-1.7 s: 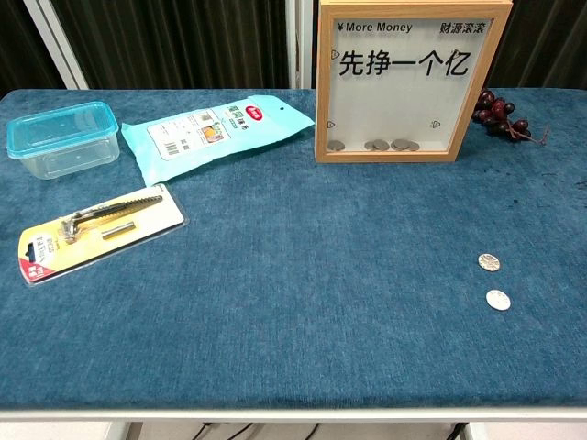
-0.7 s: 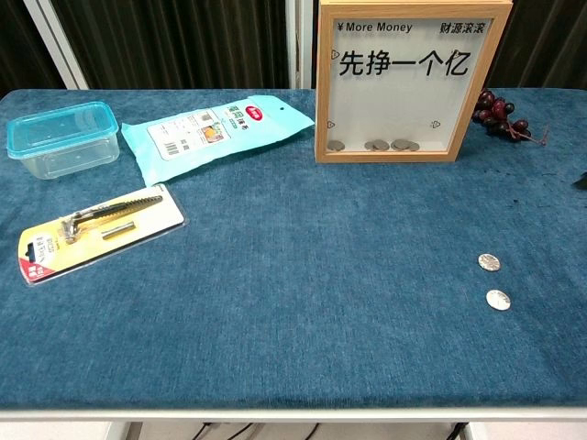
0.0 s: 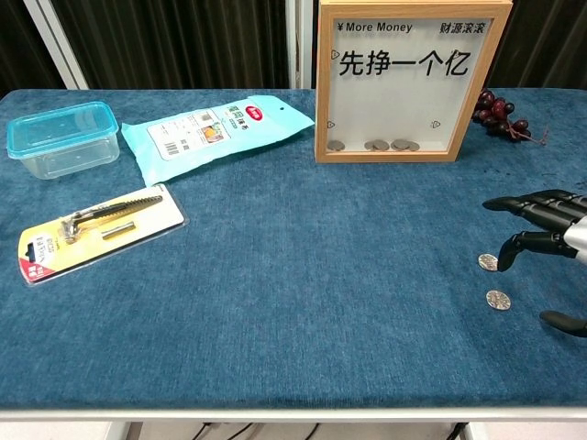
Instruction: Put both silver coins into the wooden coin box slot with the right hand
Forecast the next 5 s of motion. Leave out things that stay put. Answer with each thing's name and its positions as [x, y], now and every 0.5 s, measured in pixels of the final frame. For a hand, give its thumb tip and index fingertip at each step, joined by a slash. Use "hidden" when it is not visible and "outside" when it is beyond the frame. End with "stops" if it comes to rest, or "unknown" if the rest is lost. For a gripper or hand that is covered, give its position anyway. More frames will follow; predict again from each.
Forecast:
right robot hand: [542, 315]/[501, 269] [529, 325]/[484, 279] [521, 322]/[476, 278] [519, 320]/[485, 288] [521, 318]/[489, 290] [519, 317]/[489, 292] [511, 312]/[490, 295] [505, 305]/[492, 297] [502, 305]/[485, 292] [499, 306]/[484, 291] [500, 297]/[495, 290]

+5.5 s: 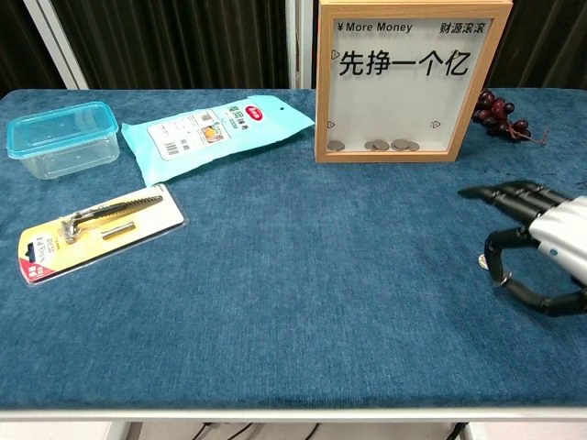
silver coin: [503, 280] [554, 75] hidden hidden hidden hidden hidden hidden [393, 141] stops
right robot hand: [504, 283]/[499, 278] [558, 78]/[548, 71] outside outside outside outside outside outside outside outside [546, 209]/[487, 138]

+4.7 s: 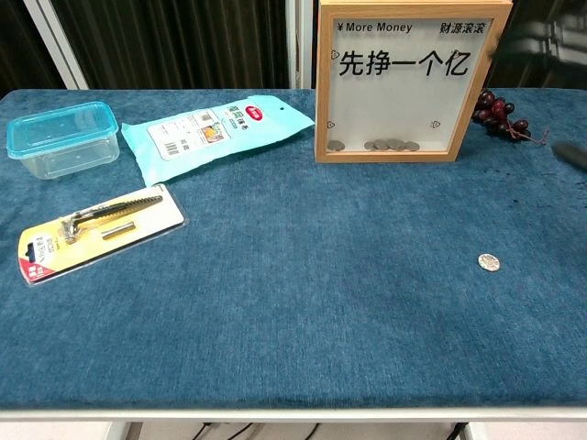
silver coin: [489, 262] [489, 262] [489, 262] [489, 262] [489, 262] [489, 262] [490, 262] [497, 264] [500, 263] [498, 270] [495, 270]
right robot hand: [554, 148]/[491, 57] [540, 249]/[484, 192] [530, 271]/[482, 219] [518, 280]/[481, 243] [514, 280]/[482, 252] [512, 278]/[482, 252] [510, 277]/[482, 257] [509, 276]/[491, 262] [507, 272]/[494, 262] [504, 272]/[489, 261] [500, 273]/[487, 266]

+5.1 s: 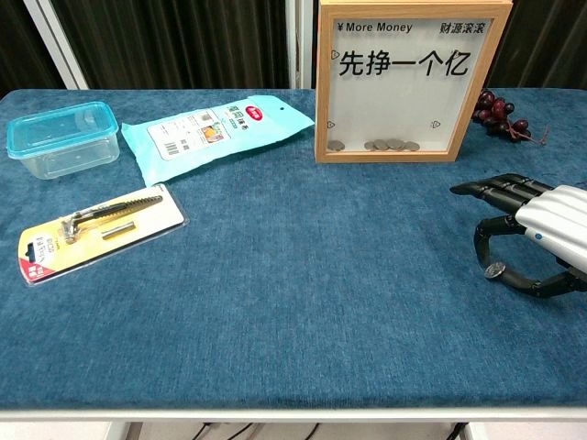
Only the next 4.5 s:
silver coin: [494, 269] [493, 270] [506, 190] hidden hidden hidden hidden hidden hidden [384, 143]
right robot hand: [499, 273]/[487, 267] [496, 273]/[491, 268] [510, 192]/[504, 185] outside outside outside outside outside outside outside

